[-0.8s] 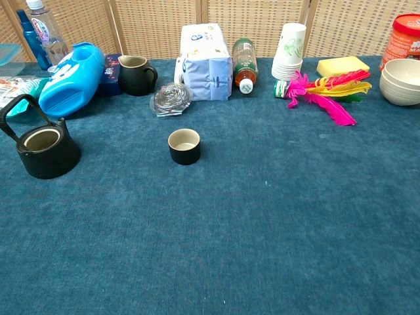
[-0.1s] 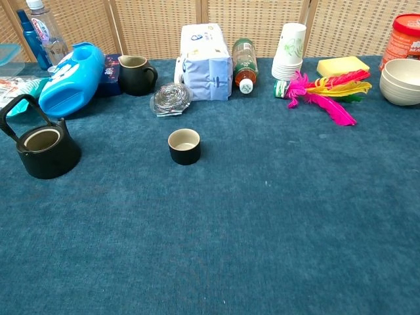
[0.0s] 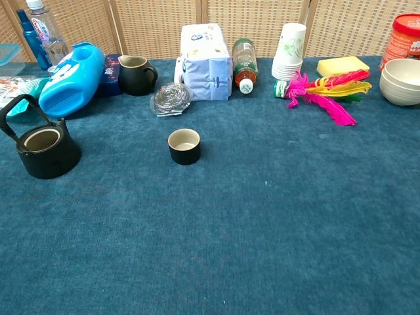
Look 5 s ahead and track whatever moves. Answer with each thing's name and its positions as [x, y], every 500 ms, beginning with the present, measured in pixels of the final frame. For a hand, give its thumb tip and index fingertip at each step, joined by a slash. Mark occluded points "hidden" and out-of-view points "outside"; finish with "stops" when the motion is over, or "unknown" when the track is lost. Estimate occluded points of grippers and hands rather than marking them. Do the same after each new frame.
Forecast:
black teapot with arched handle: [45, 144] [45, 144] [45, 144] [43, 138] [35, 129] [30, 125] stops
five-fingered robot hand: outside [25, 138]/[52, 48] [46, 152]/[80, 74] [49, 153]/[84, 82] [19, 133]/[43, 65] outside outside [10, 102]/[16, 69] [15, 113]/[28, 82] [17, 117]/[30, 93] [19, 102]/[26, 96]

